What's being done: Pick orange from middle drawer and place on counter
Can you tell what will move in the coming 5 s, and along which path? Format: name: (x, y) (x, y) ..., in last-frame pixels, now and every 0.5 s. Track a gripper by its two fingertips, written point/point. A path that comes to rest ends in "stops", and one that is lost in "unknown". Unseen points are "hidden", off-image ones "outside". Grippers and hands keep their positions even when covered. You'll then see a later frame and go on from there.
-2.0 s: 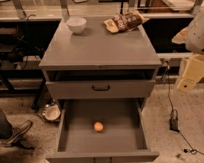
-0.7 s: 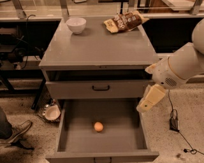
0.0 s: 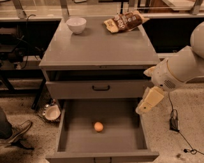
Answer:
orange: (99, 127) (99, 127) (99, 127) (99, 127) (99, 127) (99, 127) (99, 127) (99, 127) (100, 127) (102, 127) (104, 127)
robot gripper: (137, 112)/(144, 73) (124, 127)/(132, 92) (108, 139)/(120, 110) (107, 138)/(118, 109) (104, 136)/(115, 109) (99, 135)/(110, 110) (93, 138)/(104, 113) (91, 139)/(102, 115) (92, 137)/(102, 117) (95, 133)/(102, 119) (98, 130)/(102, 121)

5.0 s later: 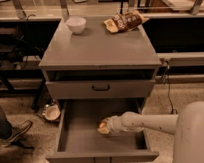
orange: (104, 127) (114, 123) (124, 119) (131, 115) (135, 112) (138, 101) (141, 90) (141, 81) (144, 67) (144, 56) (142, 47)
robot gripper: (98, 130)/(102, 121) (108, 126)/(111, 117) (117, 122)/(120, 112) (125, 119)/(127, 108) (127, 116)/(130, 104) (130, 105)/(133, 93) (133, 95)/(136, 82) (132, 84)/(137, 73) (136, 69)/(140, 59) (136, 59)/(141, 48) (135, 50)/(140, 40)

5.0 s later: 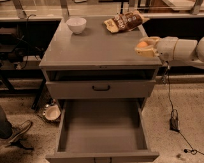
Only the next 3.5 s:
orange: (142, 47) (138, 45) (132, 46) (127, 47) (125, 47) stops
robot gripper: (135, 50)/(140, 40) (131, 47)/(135, 39) (125, 48)/(128, 40) (120, 49)/(123, 41) (119, 49)/(121, 42) (118, 51)/(122, 41) (119, 56)/(127, 36) (125, 54)/(137, 29)

